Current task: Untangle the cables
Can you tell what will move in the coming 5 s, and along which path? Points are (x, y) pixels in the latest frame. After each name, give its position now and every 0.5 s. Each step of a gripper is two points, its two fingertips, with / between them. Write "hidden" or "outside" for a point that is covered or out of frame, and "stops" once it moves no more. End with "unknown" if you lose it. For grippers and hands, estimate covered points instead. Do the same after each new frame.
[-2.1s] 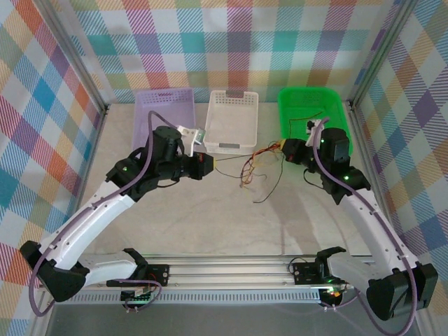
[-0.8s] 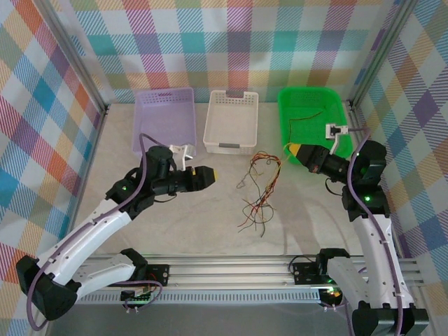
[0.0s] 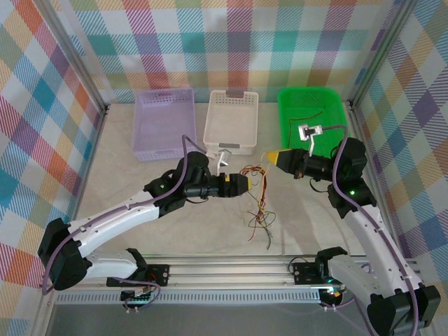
black cable: (259, 200) (257, 201) (258, 202) (257, 199) (244, 191) (226, 191) (211, 207) (215, 200) (217, 195) (217, 195) (235, 200)
black cable: (261, 202) (260, 202) (260, 203) (259, 201) (247, 191) (231, 190) (217, 209) (221, 202) (223, 198) (223, 198) (242, 200)
yellow cable: (260, 183) (258, 181) (260, 182) (258, 181) (253, 178) (242, 180) (223, 191) (228, 189) (227, 186) (226, 186) (232, 182)
yellow cable: (258, 191) (256, 191) (258, 192) (256, 190) (245, 185) (228, 187) (212, 200) (218, 194) (221, 190) (221, 190) (230, 190)
red cable: (258, 193) (255, 193) (257, 195) (255, 192) (246, 184) (229, 186) (209, 207) (213, 198) (216, 194) (216, 194) (236, 196)
red cable: (257, 192) (255, 191) (257, 192) (256, 189) (245, 182) (227, 184) (207, 204) (212, 195) (214, 191) (214, 191) (234, 193)
robot's left gripper: (240, 184)/(251, 184) (236, 187)/(250, 191) (235, 184)/(249, 189) (248, 181)/(251, 182) (231, 178)/(231, 178) (198, 180)/(198, 180) (185, 198)/(185, 198) (200, 187)/(200, 187) (204, 183)/(204, 183) (200, 185)/(200, 185) (216, 190)/(229, 191)
robot's right gripper: (268, 155)/(268, 155) (267, 151)/(267, 151) (265, 150)/(265, 150) (264, 150)/(264, 150) (271, 145)/(271, 145) (297, 133)/(297, 133) (292, 132)/(293, 132) (237, 180)/(244, 177) (227, 193)/(235, 189) (234, 186)/(234, 186) (234, 175)/(234, 175)

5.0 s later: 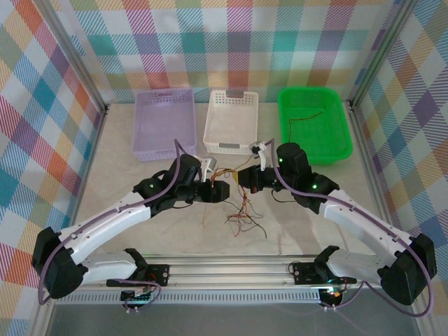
black cable: (235, 200) (232, 200) (228, 199) (224, 199) (223, 198) (223, 198) (221, 200) (198, 193) (185, 195) (175, 161) (165, 127)
black cable: (242, 200) (238, 198) (237, 197) (236, 195) (236, 195) (238, 192) (234, 187) (245, 170) (258, 189) (260, 194) (263, 200)
yellow cable: (232, 182) (237, 180) (237, 179) (236, 179) (236, 178) (240, 178) (259, 174) (281, 161) (300, 176) stops
yellow cable: (230, 190) (234, 188) (234, 188) (233, 187) (233, 186) (236, 184) (242, 179) (267, 167) (288, 183) (289, 187) (290, 190)
red cable: (236, 196) (233, 195) (234, 192) (234, 190) (235, 187) (239, 186) (241, 180) (258, 164) (279, 190) (282, 194) (284, 197)
red cable: (234, 193) (232, 192) (233, 190) (234, 188) (234, 186) (237, 186) (239, 181) (262, 167) (281, 192) (282, 196) (283, 199)
robot's left gripper: (217, 190)/(229, 191) (228, 193)/(240, 196) (224, 185)/(236, 187) (228, 187)/(240, 190) (232, 178)/(242, 179) (240, 179)/(240, 179) (224, 185)/(224, 185) (182, 184)/(182, 184) (157, 187)/(157, 187) (148, 168)/(148, 168) (145, 99)/(145, 99)
robot's right gripper: (234, 175)/(234, 175) (232, 171)/(232, 171) (231, 168)/(231, 168) (231, 170)/(231, 170) (232, 172)/(232, 172) (234, 172)/(234, 172) (271, 155)/(271, 155) (297, 150)/(297, 150) (319, 157)/(319, 157) (317, 162)/(317, 162) (306, 167)/(306, 167)

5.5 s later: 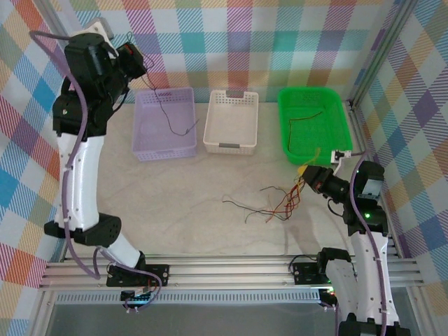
black cable: (155, 92) (155, 101) (165, 101) (167, 123) (175, 130) stops
black cable: (265, 205) (262, 207) (260, 207) (259, 209) stops
yellow cable: (299, 178) (293, 178) (288, 179) (286, 178) (286, 178) (282, 176) (278, 175) (278, 175) (277, 175) stops
yellow cable: (291, 193) (286, 195) (282, 196) (279, 197) (279, 198) (276, 195) (274, 195) (275, 195) (276, 195) (276, 195) (271, 193)
red cable: (287, 201) (281, 204) (279, 205) (276, 207) (275, 208) (272, 207) (272, 204) (273, 203) (274, 203) (274, 203) (269, 201)
red cable: (284, 202) (279, 204) (277, 205) (275, 207) (275, 208) (272, 206) (271, 203) (272, 202) (273, 202) (273, 201) (269, 199)
robot's left gripper: (133, 51)/(133, 51) (146, 57)/(146, 57) (149, 64)/(149, 64) (157, 95)/(157, 95) (161, 111)/(169, 106) (175, 124)/(188, 116) (230, 177)/(241, 175) (259, 194)/(269, 196) (270, 195)/(278, 197) (274, 197)/(279, 198) (276, 197)/(276, 197)
robot's right gripper: (299, 169)/(299, 169) (292, 173)/(292, 173) (290, 174)/(290, 174) (289, 175)/(289, 175) (288, 175)/(288, 175) (287, 167)/(287, 167) stops

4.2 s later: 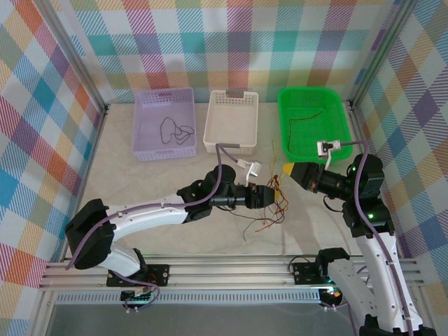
black cable: (259, 209) (260, 209) (254, 207) (218, 205) (195, 202) (188, 201) (182, 201) (179, 198) (181, 191) (184, 184) (184, 184)
yellow cable: (277, 176) (278, 176) (272, 177) (260, 177) (267, 177) (270, 157) (273, 138) (270, 125) (257, 122) (244, 118) (241, 108)
yellow cable: (276, 195) (276, 195) (267, 192) (237, 184) (220, 185) (208, 183) (196, 182) (189, 179) (190, 174) (192, 169) (192, 169)
red cable: (274, 203) (274, 203) (266, 200) (227, 198) (201, 195) (192, 191) (183, 186) (179, 181) (184, 174) (188, 168) (188, 168)
red cable: (273, 202) (273, 201) (267, 197) (226, 197) (199, 195) (190, 189) (180, 184) (176, 178) (179, 171) (183, 164) (183, 164)
robot's left gripper: (272, 194)/(279, 196) (275, 197)/(279, 198) (267, 197)/(267, 197) (228, 202)/(228, 202) (198, 192)/(198, 192) (159, 186)/(159, 186) (170, 187)/(170, 187) (188, 166)/(188, 166) (189, 157)/(189, 157) (187, 159)/(187, 159) (187, 160)/(187, 160)
robot's right gripper: (284, 167)/(284, 167) (284, 167)/(284, 167) (289, 168)/(289, 168) (302, 171)/(302, 171) (321, 168)/(321, 168) (349, 158)/(349, 158) (315, 134)/(315, 134) (276, 91)/(276, 91) (261, 62)/(261, 62) (243, 78)/(243, 78) (243, 78)/(243, 78)

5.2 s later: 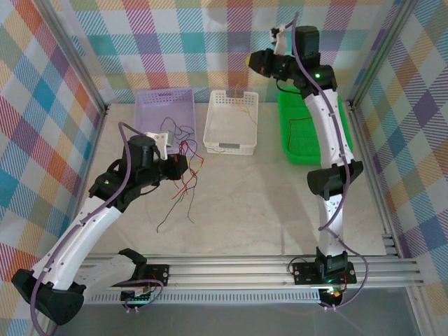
black cable: (183, 183) (183, 183) (183, 183) (183, 183) (183, 183) (190, 187) (195, 188) (198, 189) (196, 189) (190, 189) (176, 190)
yellow cable: (240, 104) (231, 112) (228, 121) (232, 127) (230, 130) stops
yellow cable: (192, 169) (192, 169) (192, 169) (192, 169) (192, 169) (204, 170) (207, 172) (210, 169) (232, 163) (268, 157) (307, 155)
red cable: (188, 168) (188, 168) (188, 168) (188, 168) (188, 168) (196, 175) (197, 182) (198, 185) (220, 179) (257, 168) (298, 160)
red cable: (183, 165) (183, 165) (183, 165) (183, 165) (183, 165) (192, 171) (197, 175) (200, 176) (193, 178) (181, 181) (166, 185)
robot's left gripper: (187, 160)/(187, 160) (187, 160)/(187, 160) (187, 160)/(187, 160) (187, 160)/(187, 160) (188, 161)/(188, 161) (195, 165)/(195, 165) (201, 169)/(201, 169) (204, 170)/(204, 170) (203, 173)/(203, 173) (195, 174)/(195, 174) (170, 176)/(170, 176)
robot's right gripper: (247, 62)/(247, 62) (242, 60)/(242, 60) (234, 92)/(234, 92) (235, 109)/(235, 109) (231, 106)/(241, 109) (218, 135)/(225, 133) (211, 177)/(216, 173) (213, 173)/(216, 171) (236, 158)/(236, 158) (279, 159)/(279, 159) (314, 168)/(314, 168)

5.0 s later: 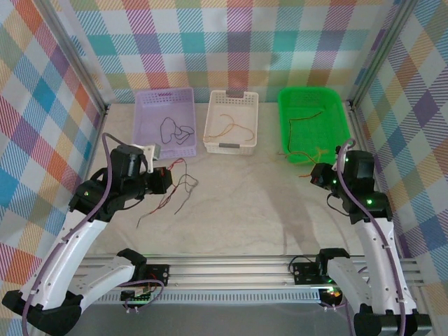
black cable: (176, 190) (195, 209) (212, 199) (209, 200) stops
yellow cable: (307, 155) (287, 151) (276, 156) (287, 150) (267, 154) (242, 169) (242, 173) (239, 181) (235, 167) (232, 153) (239, 162)
red cable: (298, 160) (270, 161) (249, 169) (252, 168) (243, 175) (229, 193) (226, 195) (223, 201) (220, 204) (217, 207) (222, 196)
red cable: (166, 185) (184, 184) (205, 177) (205, 181) stops
robot's left gripper: (170, 176)/(170, 176) (185, 177)/(185, 177) (205, 163)/(205, 163) (205, 166)/(213, 164) (205, 145)/(219, 141) (226, 145)/(238, 142) (240, 163)/(250, 163) (234, 168)/(245, 169) (235, 165)/(244, 160) (239, 162)/(239, 162) (242, 160)/(242, 160)
robot's right gripper: (314, 168)/(314, 168) (299, 167)/(299, 167) (294, 167)/(294, 167) (297, 165)/(297, 165) (284, 171)/(284, 171) (272, 181)/(272, 181) (268, 183)/(268, 183) (264, 187)/(264, 187) (257, 191)/(257, 191) (255, 192)/(255, 192) (258, 185)/(258, 185)

